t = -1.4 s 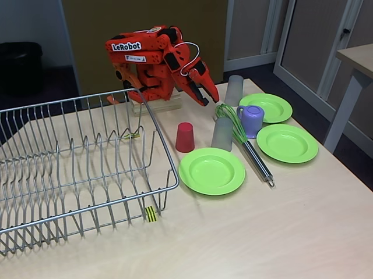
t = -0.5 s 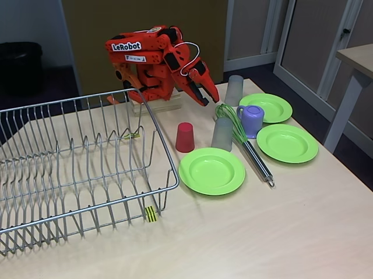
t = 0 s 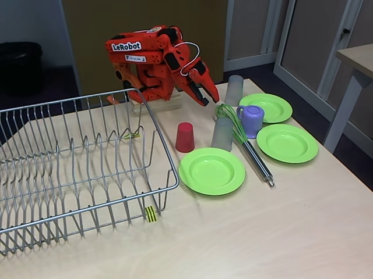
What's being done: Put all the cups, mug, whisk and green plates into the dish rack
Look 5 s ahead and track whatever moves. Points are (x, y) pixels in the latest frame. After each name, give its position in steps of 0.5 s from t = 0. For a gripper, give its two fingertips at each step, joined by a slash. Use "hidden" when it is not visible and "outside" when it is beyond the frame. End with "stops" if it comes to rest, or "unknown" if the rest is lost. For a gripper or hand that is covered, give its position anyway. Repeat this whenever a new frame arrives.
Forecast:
gripper: (205, 107)/(212, 105) (204, 109)/(210, 107) (213, 107)/(216, 105) (218, 102)/(221, 99) (236, 83)/(237, 83) (238, 66)/(239, 73) (237, 63)/(238, 75) (243, 69)/(244, 83) (238, 78)/(238, 92) (237, 80)/(237, 89) (235, 78)/(235, 83)

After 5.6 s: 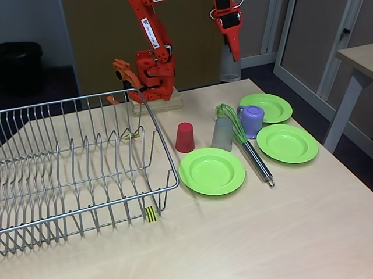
translucent grey cup: (231, 63) (171, 94) (86, 155) (57, 180) (58, 190) (65, 198) stops
gripper: (231, 55)/(234, 59) (175, 87)/(180, 88) (91, 142)/(95, 148) (60, 169)/(62, 177) (58, 178)/(62, 190) (58, 177)/(63, 194) (61, 157)/(68, 173) (148, 124)/(163, 135) (215, 101)/(225, 112) (255, 91)/(255, 103) (277, 95)/(271, 110)

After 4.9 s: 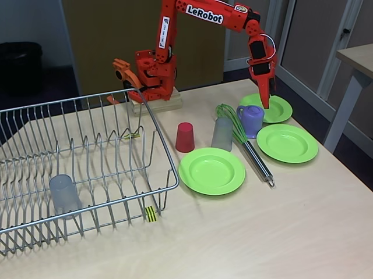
purple mug: (251, 121) (251, 121) (250, 122) (249, 122) (249, 122) (249, 121) (249, 118) (250, 108) (223, 98) (150, 106) (108, 156)
green whisk with metal handle: (242, 141) (242, 141) (242, 142) (241, 142) (241, 142) (241, 142) (240, 142) (236, 143) stops
gripper: (275, 95)/(270, 109) (268, 107)/(262, 123) (262, 112)/(259, 127) (264, 109)/(259, 125) (259, 110)/(255, 126) (256, 111)/(251, 126) (253, 112)/(251, 122) (254, 100)/(254, 109) (236, 91)/(243, 96) (152, 93)/(159, 97) (109, 147)/(115, 160)

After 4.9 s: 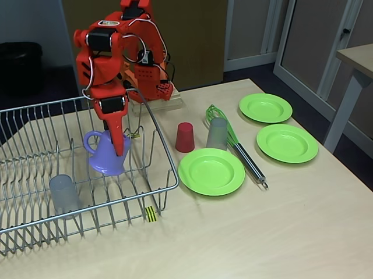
purple mug: (108, 153) (105, 178) (106, 187) (107, 193) stops
gripper: (110, 141)/(116, 153) (107, 165)/(113, 180) (101, 172)/(109, 190) (98, 170)/(108, 193) (95, 161)/(104, 182) (120, 136)/(131, 151) (169, 111)/(178, 124) (182, 111)/(185, 126) (193, 117)/(191, 131) (192, 119)/(186, 132) (195, 122)/(188, 135)

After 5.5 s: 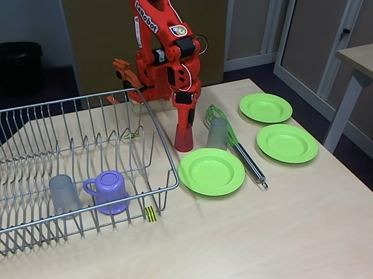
red cup: (184, 137) (183, 139) (184, 137) (185, 128) (167, 117) (107, 148) (88, 176) (87, 195) (87, 201) (87, 204) (86, 207)
gripper: (191, 126)/(184, 138) (187, 129)/(182, 139) (187, 130)/(185, 136) (188, 119)/(188, 124) (174, 106)/(178, 107) (104, 140)/(106, 145) (87, 169)/(89, 176) (89, 186)/(91, 193) (85, 195)/(86, 203) (83, 193)/(87, 209) (80, 182)/(84, 196)

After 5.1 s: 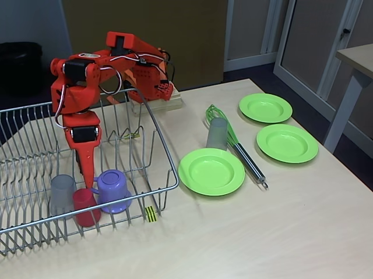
translucent grey cup: (217, 136) (217, 136) (217, 136) (217, 136) (217, 136) (217, 136) (217, 137) (218, 137) (218, 133) (204, 115) (195, 102)
gripper: (82, 176)/(86, 190) (144, 135)/(152, 145) (203, 116)/(209, 121) (215, 108)/(221, 123) (221, 110)/(225, 127) (220, 117)/(223, 134) (217, 124)/(219, 140) (217, 126)/(218, 140) (217, 126)/(218, 134) (211, 105)/(214, 112) (164, 94)/(169, 97)

